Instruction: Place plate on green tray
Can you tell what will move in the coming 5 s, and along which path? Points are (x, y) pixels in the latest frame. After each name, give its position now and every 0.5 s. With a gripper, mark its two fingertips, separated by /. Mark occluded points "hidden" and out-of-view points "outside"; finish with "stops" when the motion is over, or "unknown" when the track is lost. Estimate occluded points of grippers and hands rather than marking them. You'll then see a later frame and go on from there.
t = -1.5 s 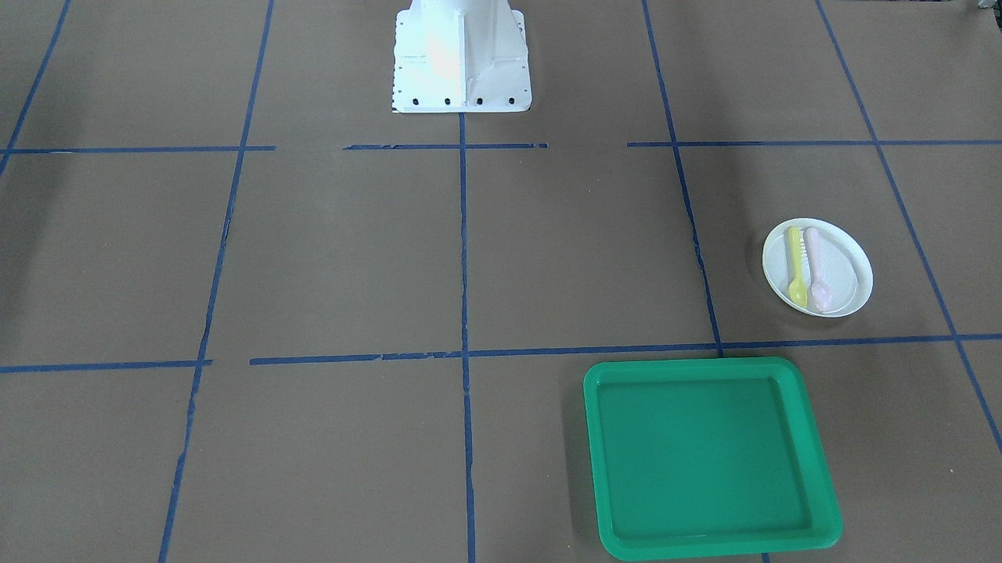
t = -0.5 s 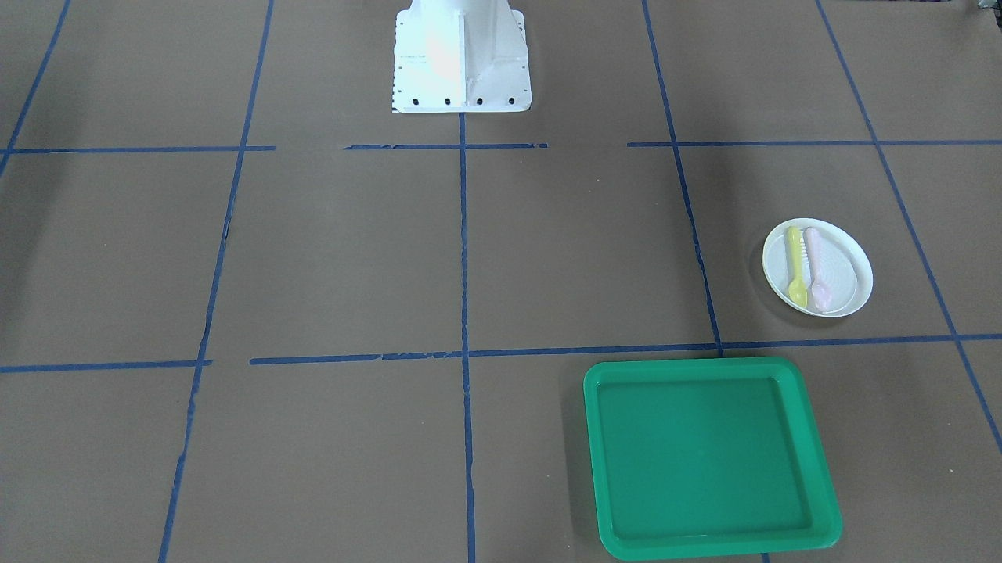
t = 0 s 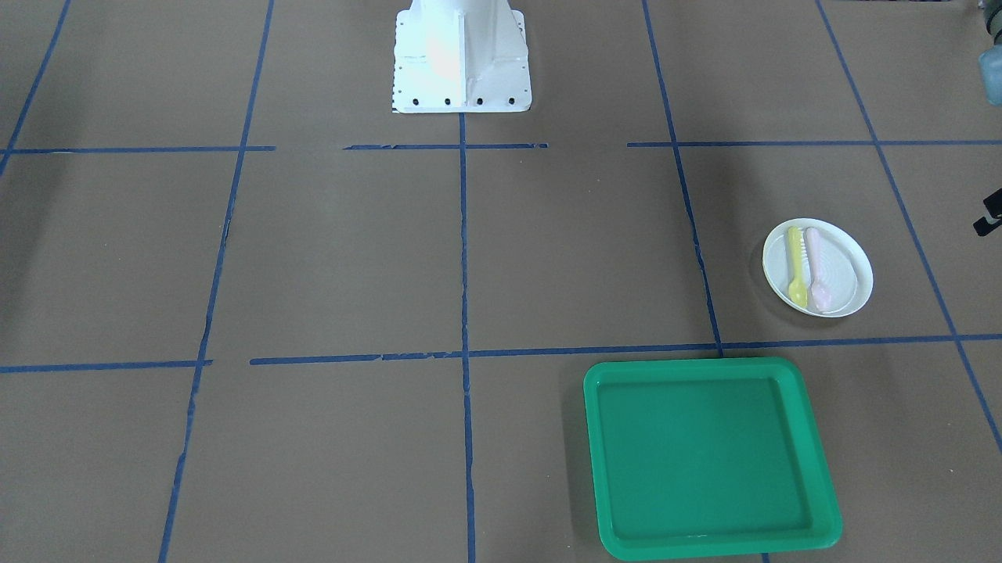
white round plate: (817, 267) (817, 267) (817, 267) (817, 267) (817, 267) (817, 267) (816, 267) (814, 267) (804, 258) (797, 248) (792, 251)
yellow plastic spoon: (797, 269) (797, 269) (797, 269) (797, 269) (797, 269) (797, 269) (796, 269) (794, 269) (782, 259) (774, 251) (768, 254)
pink plastic spoon: (817, 271) (817, 271) (817, 271) (817, 271) (817, 271) (817, 271) (816, 271) (814, 271) (801, 260) (792, 251) (784, 254)
robot's left gripper: outside/(978, 232) (954, 258)/(904, 257) (911, 264)/(862, 261) (896, 270)/(848, 267) (896, 272)/(848, 269) (891, 272)/(844, 269) (878, 272)/(839, 268) (860, 271)/(848, 270) (852, 265)/(849, 264) (847, 242)/(846, 241) (839, 246)/(837, 246)

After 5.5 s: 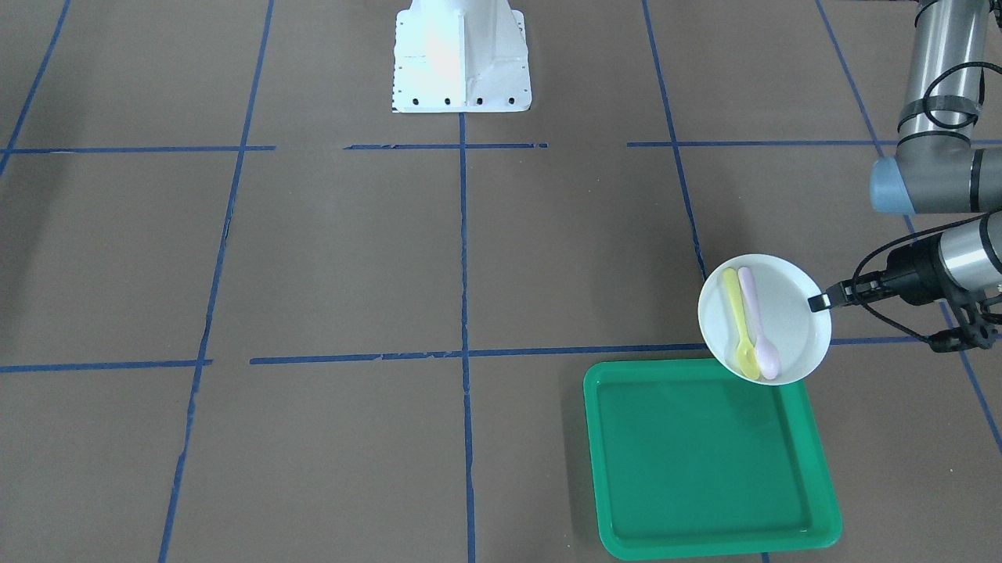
white round plate: (764, 319) (740, 369) (716, 419) (703, 442) stops
yellow plastic spoon: (741, 327) (719, 380) (697, 433) (686, 457) stops
pink plastic spoon: (758, 325) (735, 376) (712, 427) (700, 449) stops
robot's left gripper: (813, 303)/(812, 303) (792, 364)/(791, 364) (752, 402)/(751, 403) (738, 405)/(737, 406) (744, 398)/(737, 405) (773, 389)/(745, 413) (809, 368)/(775, 385) (900, 352)/(854, 361) (985, 328)/(924, 326) outside/(987, 283) outside

